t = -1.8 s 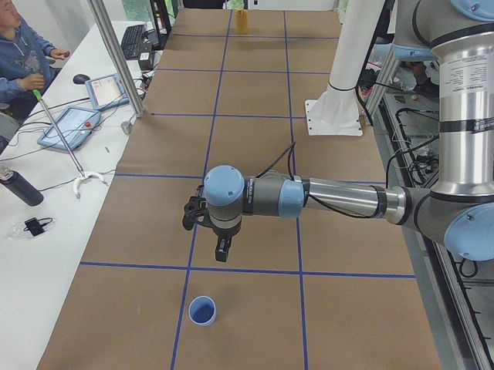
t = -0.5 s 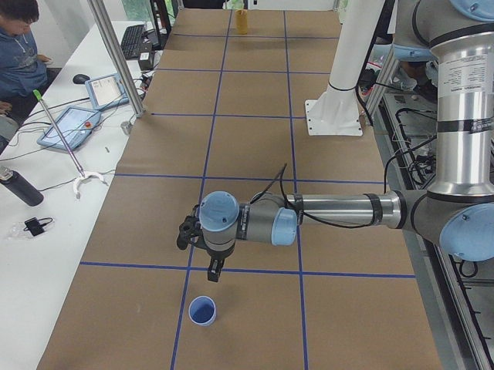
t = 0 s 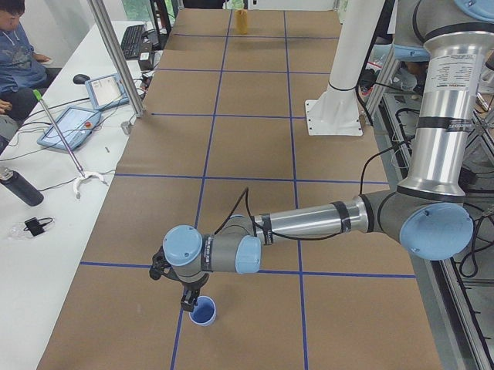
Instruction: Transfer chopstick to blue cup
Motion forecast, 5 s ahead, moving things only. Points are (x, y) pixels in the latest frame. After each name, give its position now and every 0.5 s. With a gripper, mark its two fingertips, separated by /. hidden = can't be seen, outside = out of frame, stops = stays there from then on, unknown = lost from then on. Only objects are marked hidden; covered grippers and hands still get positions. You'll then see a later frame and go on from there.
blue cup: (202, 311) (202, 311) (202, 311) (202, 311) (202, 311) (202, 298) (201, 278) (201, 258) (207, 213) (217, 151) (221, 124)
robot's left gripper: (194, 303)/(205, 274) (190, 295)/(198, 268) (200, 302)/(207, 274) (209, 307)/(214, 280) (202, 308)/(209, 282) (203, 318)/(210, 294) (201, 300)/(204, 290) (201, 261)/(201, 259) (207, 192)/(207, 191) (217, 132)/(217, 131) (217, 104)/(217, 103)

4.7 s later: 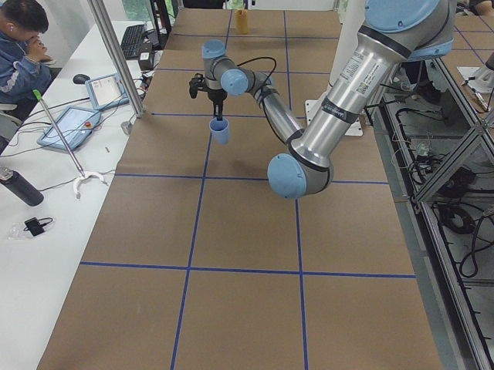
blue cup: (220, 130) (222, 121) (223, 111) (225, 104) stops
robot's left gripper: (220, 121)/(220, 120) (215, 98)/(215, 97) (223, 95)/(223, 95) (226, 95)/(226, 95) (228, 97)/(228, 96) (228, 98)/(228, 96) (224, 95)/(226, 84) (217, 115)/(221, 102) (202, 159)/(211, 144) (189, 208)/(204, 191) (192, 226)/(207, 205)

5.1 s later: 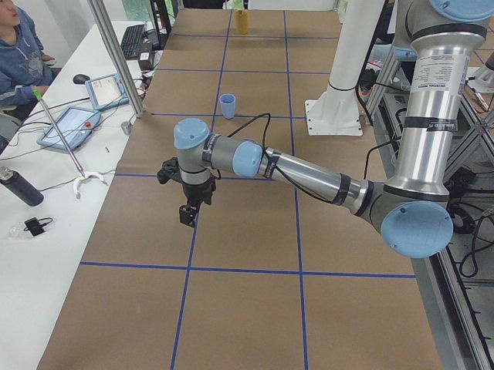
pink chopstick: hidden hidden hidden hidden (231, 17) (230, 16) (228, 15) (222, 13) (215, 11) (219, 30) (227, 55)
yellow-brown cylindrical holder: (242, 22) (242, 22) (241, 22) (236, 23) (231, 25) stops
robot's right gripper: (244, 8)/(244, 3) (243, 9)/(243, 4) (243, 8)/(243, 7) (243, 6)/(243, 5) (242, 3)/(242, 2) outside outside outside outside (223, 8)/(224, 9) (231, 35)/(232, 35)

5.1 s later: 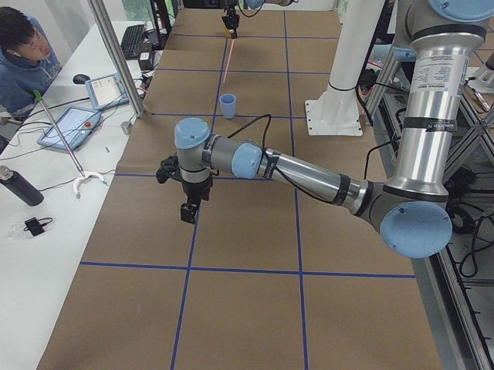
pink chopstick: (228, 59) (230, 68) (232, 77) (233, 86) (233, 94) stops
robot's left gripper: (192, 222)/(205, 201) (192, 223)/(205, 202) (192, 223)/(205, 202) (192, 223)/(205, 202) (192, 224)/(205, 203) (191, 225)/(204, 204) (191, 225)/(204, 204) (193, 227)/(205, 205) (200, 223)/(209, 200) (204, 225)/(212, 201) (205, 227)/(213, 202)
robot's right gripper: (233, 39)/(233, 39) (238, 52)/(239, 52) (236, 57)/(237, 56) (234, 61)/(237, 59) (227, 55)/(233, 53) (217, 25)/(224, 24) (225, 10)/(229, 7) (239, 4)/outside stops

